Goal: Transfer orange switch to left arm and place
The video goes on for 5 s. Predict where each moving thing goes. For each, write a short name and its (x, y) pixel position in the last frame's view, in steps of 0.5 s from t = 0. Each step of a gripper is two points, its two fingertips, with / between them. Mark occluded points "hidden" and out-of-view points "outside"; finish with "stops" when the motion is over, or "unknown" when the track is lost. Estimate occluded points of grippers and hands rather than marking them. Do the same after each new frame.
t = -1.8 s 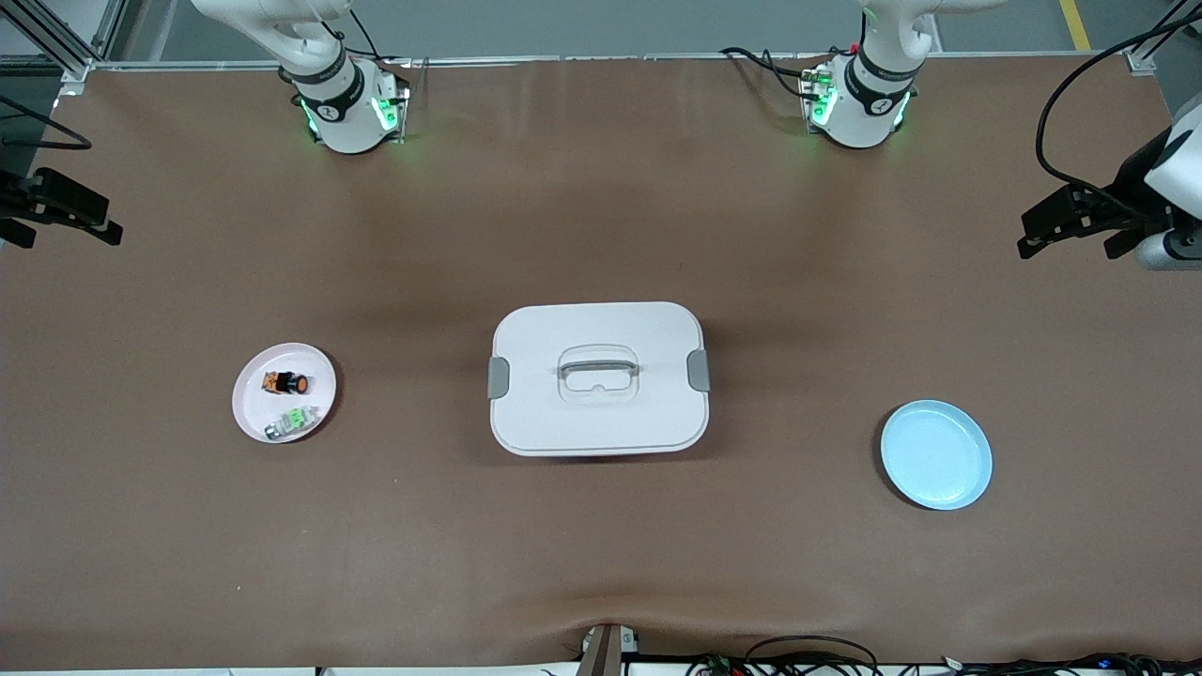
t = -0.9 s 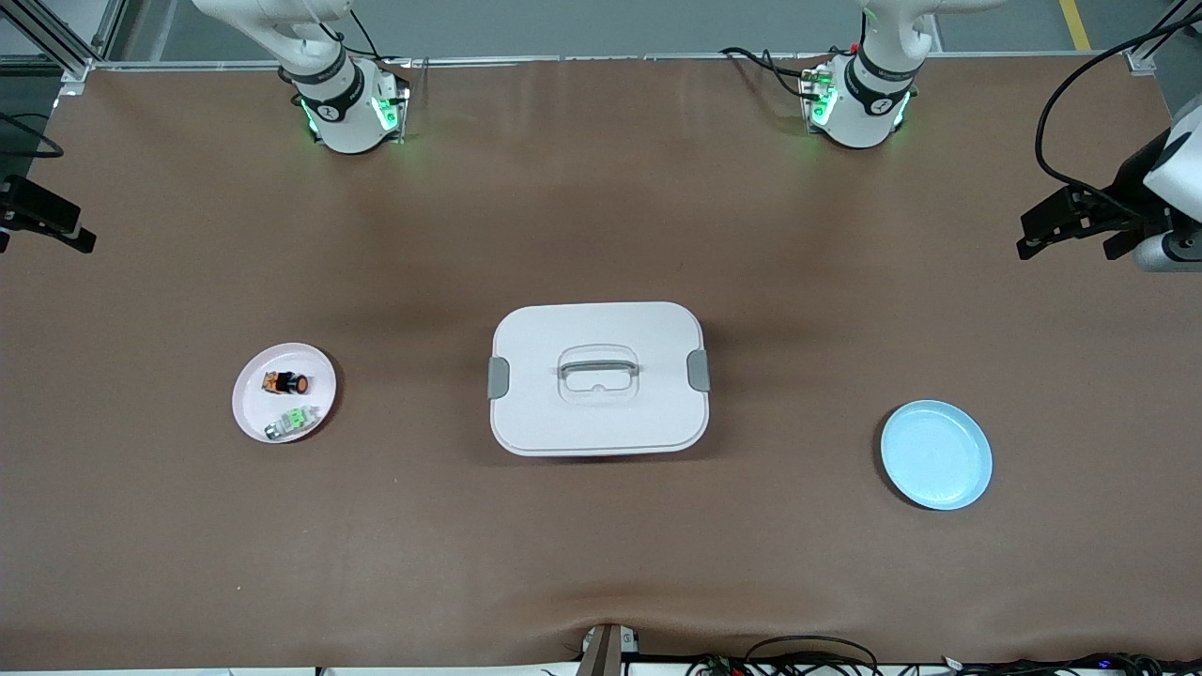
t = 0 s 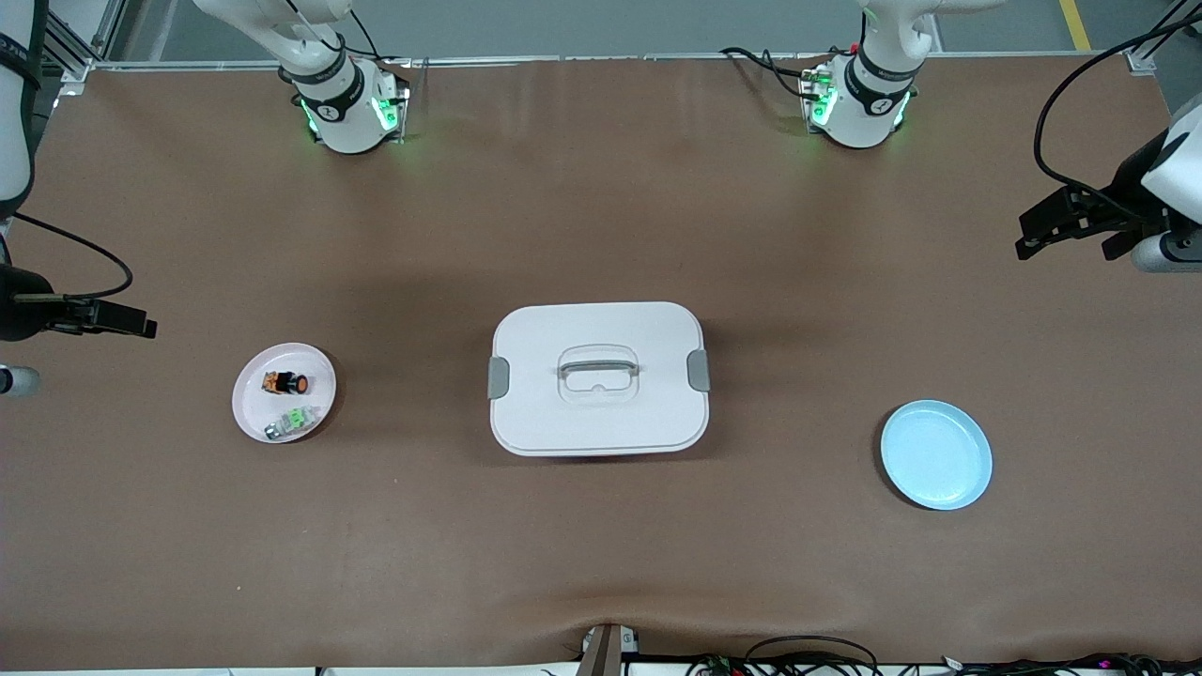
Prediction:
robot's left gripper: (1021, 253)/(1101, 254) (1023, 254)/(1102, 254) (1022, 253)/(1102, 254) (1022, 253)/(1102, 254) (1022, 253)/(1102, 254) (1022, 253)/(1102, 254) (1023, 253)/(1102, 253) (1023, 253)/(1102, 254) (1015, 252)/(1092, 253) (1006, 251)/(1081, 253) (999, 253)/(1072, 256)
robot's right gripper: (85, 327)/(151, 330) (130, 356)/(190, 360) (178, 369)/(232, 372) (221, 375)/(270, 376) (247, 381)/(294, 381) (253, 386)/(300, 387) (256, 388)/(303, 389) (257, 388)/(303, 389) (266, 386)/(301, 387) (274, 382)/(307, 384) (282, 369)/(312, 378)

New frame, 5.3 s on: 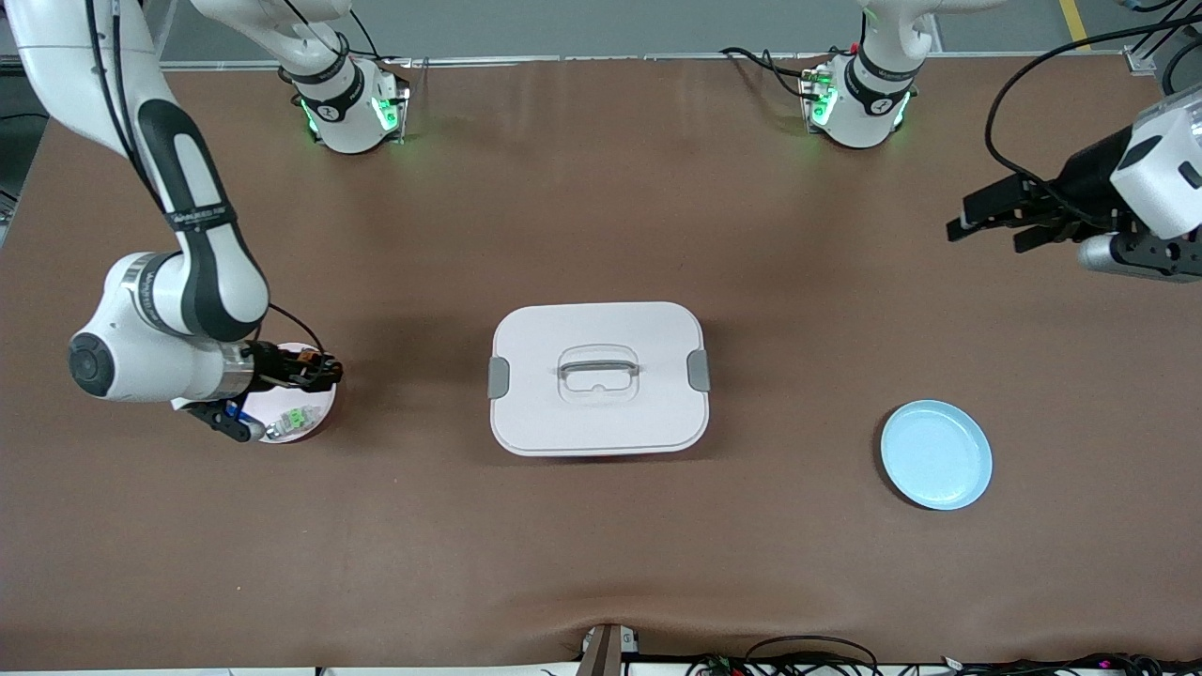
orange and black switch: (317, 370) (390, 349) (471, 324) (531, 307) (588, 298) (632, 290) (633, 289) (632, 289) (641, 289) (649, 289) (653, 290)
robot's left gripper: (952, 235)/(1014, 245) (862, 203)/(911, 224) (757, 219)/(808, 237) (721, 232)/(765, 244) (662, 267)/(705, 268) (612, 284)/(655, 278) (632, 293)/(674, 283) (629, 290)/(673, 283) (623, 285)/(668, 278) (625, 285)/(654, 281) (629, 285)/(647, 283)
robot's right gripper: (305, 359)/(335, 374) (384, 337)/(412, 364) (474, 307)/(494, 345) (529, 284)/(544, 328) (580, 282)/(590, 330) (638, 269)/(647, 318) (635, 269)/(645, 319) (631, 271)/(637, 323) (643, 270)/(645, 324) (657, 265)/(658, 319) (659, 265)/(660, 319)

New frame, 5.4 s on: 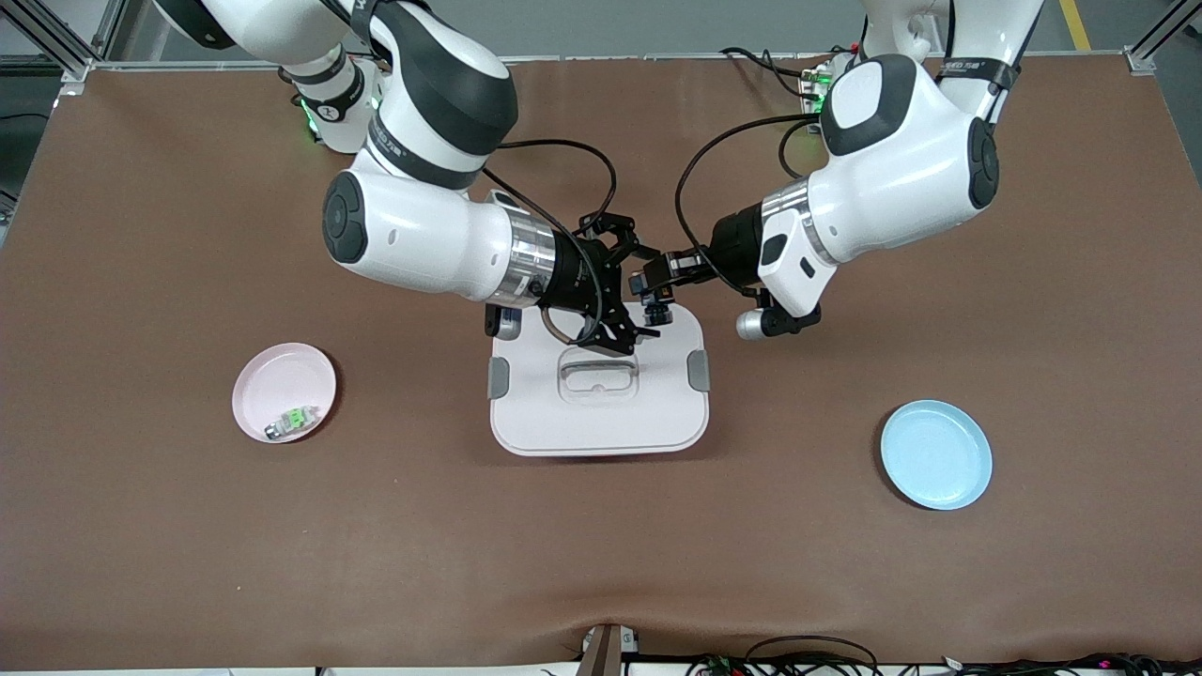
orange and black switch: (655, 291) (716, 284) (789, 279) (908, 286) (1030, 301) (1064, 333) (1032, 384) (999, 406) (971, 424) (952, 437) (941, 442)
robot's left gripper: (631, 286)/(647, 284) (664, 277)/(682, 275) (764, 258)/(784, 256) (886, 273)/(903, 265) (995, 294)/(1008, 277) (1037, 342)/(1041, 321) (1011, 388)/(1011, 367) (980, 408)/(979, 388) (952, 429)/(952, 411) (939, 445)/(939, 428) (927, 452)/(927, 435)
robot's right gripper: (656, 258)/(656, 331) (628, 261)/(636, 331) (545, 265)/(574, 326) (436, 292)/(485, 326) (336, 336)/(401, 336) (221, 360)/(290, 343) (127, 356)/(203, 346) (127, 356)/(199, 348) (96, 342)/(171, 339) (59, 320)/(136, 325) (36, 309)/(113, 316)

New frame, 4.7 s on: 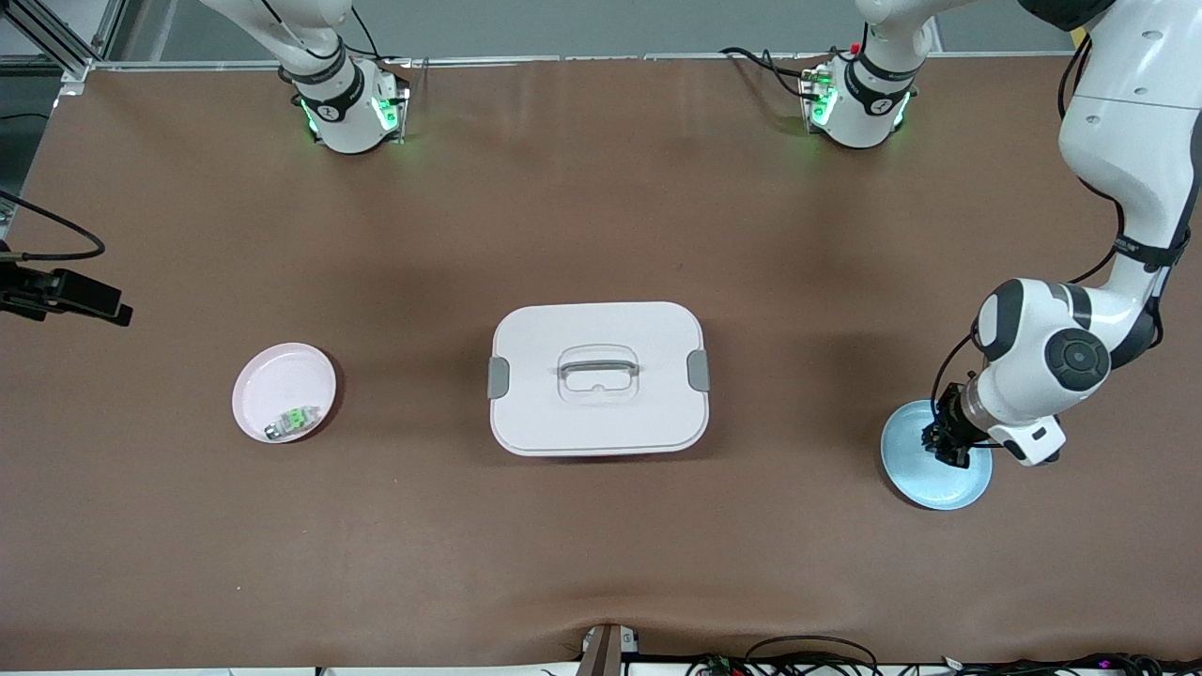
robot's left gripper: (932, 449)/(932, 432) (925, 453)/(925, 436) (924, 457)/(924, 433) (927, 473)/(926, 424) (923, 476)/(923, 427) (923, 482)/(926, 433) (906, 463)/(929, 422) (899, 428)/(946, 413) (919, 395)/(974, 388) (952, 359)/(1014, 358) (971, 305)/(1037, 303)
robot's right gripper: (49, 313)/(126, 318) (36, 306)/(114, 312) (40, 296)/(120, 304) (27, 281)/(105, 289) (33, 263)/(109, 273) (34, 256)/(108, 266) (37, 249)/(110, 259) (32, 248)/(109, 251) stops

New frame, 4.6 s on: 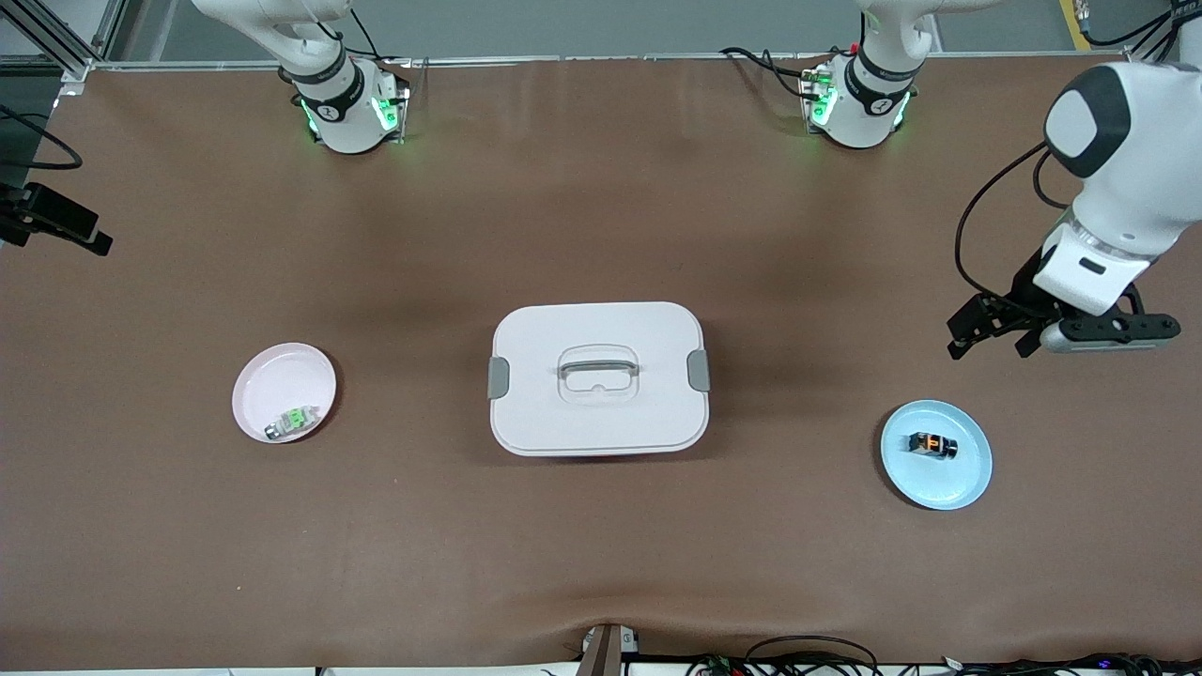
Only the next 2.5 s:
robot's left gripper: (954, 355)/(1017, 353) (973, 295)/(1040, 293) (978, 245)/(1044, 243) (991, 257)/(1061, 255) (1004, 253)/(1079, 252) (1008, 240)/(1083, 239)

